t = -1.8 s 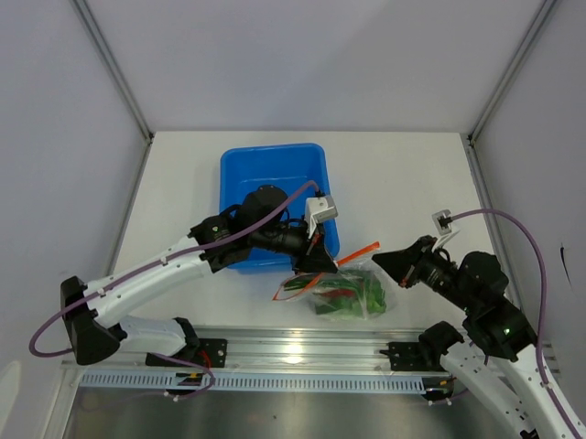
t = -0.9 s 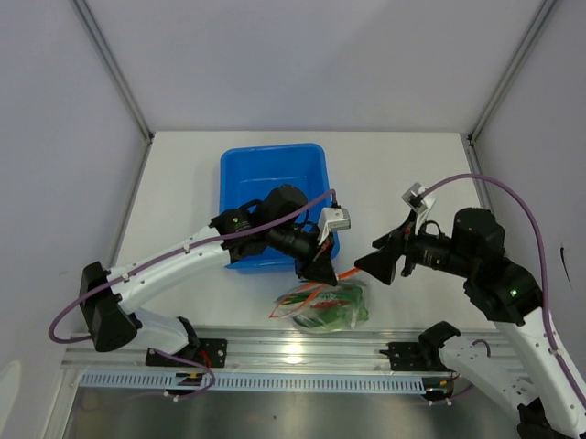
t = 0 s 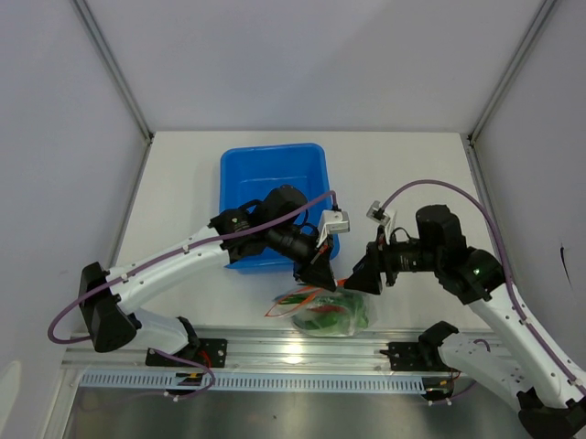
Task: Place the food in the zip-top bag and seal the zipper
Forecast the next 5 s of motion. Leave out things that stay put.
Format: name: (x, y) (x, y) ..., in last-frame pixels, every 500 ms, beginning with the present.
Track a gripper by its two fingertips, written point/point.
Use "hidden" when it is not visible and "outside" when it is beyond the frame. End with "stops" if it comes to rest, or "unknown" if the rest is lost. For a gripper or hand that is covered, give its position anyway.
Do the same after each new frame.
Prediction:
clear zip-top bag of food with orange zipper: (328, 309) (328, 311) (328, 310) (327, 311) (328, 312) (332, 313) (333, 313) (333, 313) (334, 314) stops
robot's left gripper: (335, 287)/(335, 287) (335, 287)/(335, 287) (335, 288)/(335, 288) (334, 288)/(334, 288) (334, 286)/(334, 289) (312, 251)/(315, 255) (305, 268)/(309, 272) (305, 267)/(308, 271) (304, 274)/(306, 276) (306, 280)/(306, 280) (310, 292)/(310, 292)
robot's right gripper: (344, 283)/(352, 270) (342, 285)/(344, 280) (341, 289)/(347, 280) (350, 286)/(358, 277) (345, 287)/(345, 287) stops

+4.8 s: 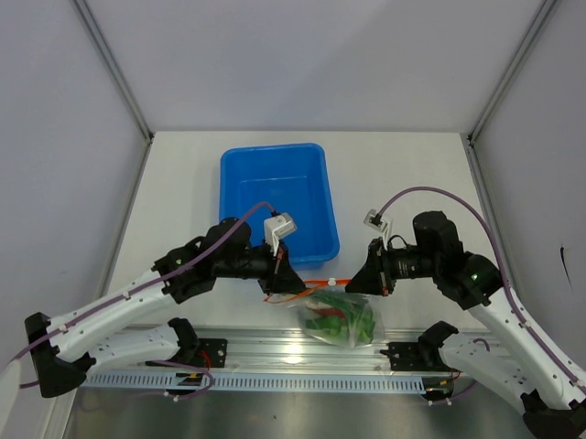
clear zip-top bag of food with orange zipper: (336, 314) (340, 315) (345, 317) (345, 319) (345, 320) (343, 321) (341, 320) (325, 303) (317, 305) (322, 313) (329, 320)
robot's left gripper: (305, 285)/(305, 285) (313, 296)/(313, 296) (295, 278)/(308, 291) (288, 244)/(303, 258) (321, 268)/(326, 289) (334, 288)/(335, 304) (337, 296)/(337, 296) (331, 285)/(331, 285) (319, 295)/(319, 295) (324, 300)/(324, 300) (326, 299)/(326, 299)
robot's right gripper: (345, 288)/(345, 288) (345, 288)/(345, 288) (344, 291)/(344, 291) (343, 295)/(343, 295) (343, 298)/(343, 298) (342, 299)/(342, 299) (343, 297)/(343, 297) (351, 276)/(351, 276) (353, 279)/(353, 279) (336, 295)/(340, 287) (335, 297)/(335, 297)

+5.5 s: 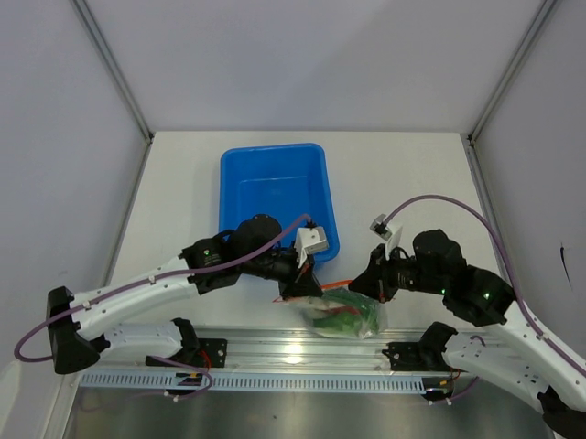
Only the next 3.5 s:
clear zip-top bag of food with orange zipper: (336, 311) (331, 311) (327, 309) (321, 302) (370, 276) (406, 250) (396, 235) (395, 230)
robot's left gripper: (322, 292)/(322, 292) (305, 294)/(305, 294) (281, 289)/(281, 289) (277, 286)/(277, 286) (342, 263)/(342, 264) (396, 227)/(398, 229) (340, 180)/(366, 189) (274, 211)/(292, 234)
robot's right gripper: (349, 284)/(349, 284) (351, 282)/(351, 282) (352, 280)/(352, 280) (357, 277)/(357, 277) (396, 247)/(396, 247) (433, 218)/(433, 218) (422, 202)/(428, 205) (407, 173)/(439, 184)

